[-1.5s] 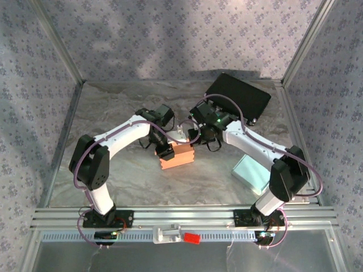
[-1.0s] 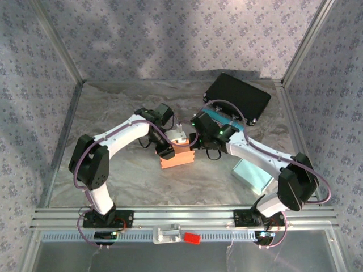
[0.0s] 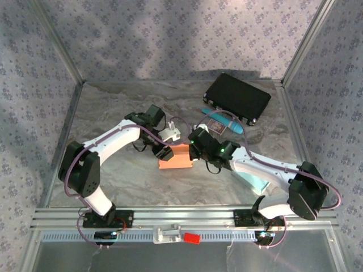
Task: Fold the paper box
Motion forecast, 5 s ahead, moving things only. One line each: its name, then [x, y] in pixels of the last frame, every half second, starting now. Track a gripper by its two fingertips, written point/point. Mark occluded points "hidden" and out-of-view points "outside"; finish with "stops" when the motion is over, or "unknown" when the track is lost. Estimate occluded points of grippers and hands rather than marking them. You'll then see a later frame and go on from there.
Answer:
robot's left gripper: [166, 149]/[171, 157] [166, 144]/[172, 153] [163, 142]/[171, 151] [146, 150]/[152, 151] [150, 155]/[154, 155] [151, 153]/[155, 154] [154, 153]/[155, 153] [155, 154]/[155, 154] [156, 153]/[156, 153] [156, 154]/[157, 154] [157, 157]/[157, 157]

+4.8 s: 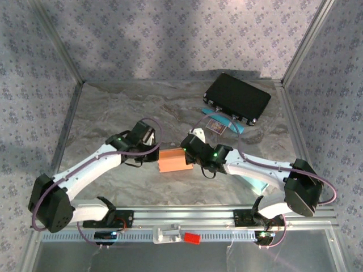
orange paper box: [175, 160] [177, 161] [179, 162] [180, 162] [179, 163] [179, 163] [180, 163] [181, 163] [181, 163] [180, 164] [181, 168]
robot's left gripper: [157, 156]/[157, 156] [160, 159]/[160, 159] [161, 159]/[161, 159] [161, 159]/[161, 159] [158, 162]/[162, 162] [151, 160]/[159, 157] [158, 165]/[164, 162] [161, 164]/[165, 162] [163, 165]/[166, 164] [161, 169]/[164, 168] [156, 177]/[160, 176]
robot's right gripper: [192, 151]/[192, 151] [191, 148]/[202, 150] [199, 145]/[205, 158] [194, 154]/[199, 166] [195, 156]/[198, 164] [195, 157]/[198, 164] [195, 158]/[198, 165] [195, 158]/[199, 166] [195, 149]/[200, 163] [195, 154]/[198, 171] [200, 156]/[206, 170]

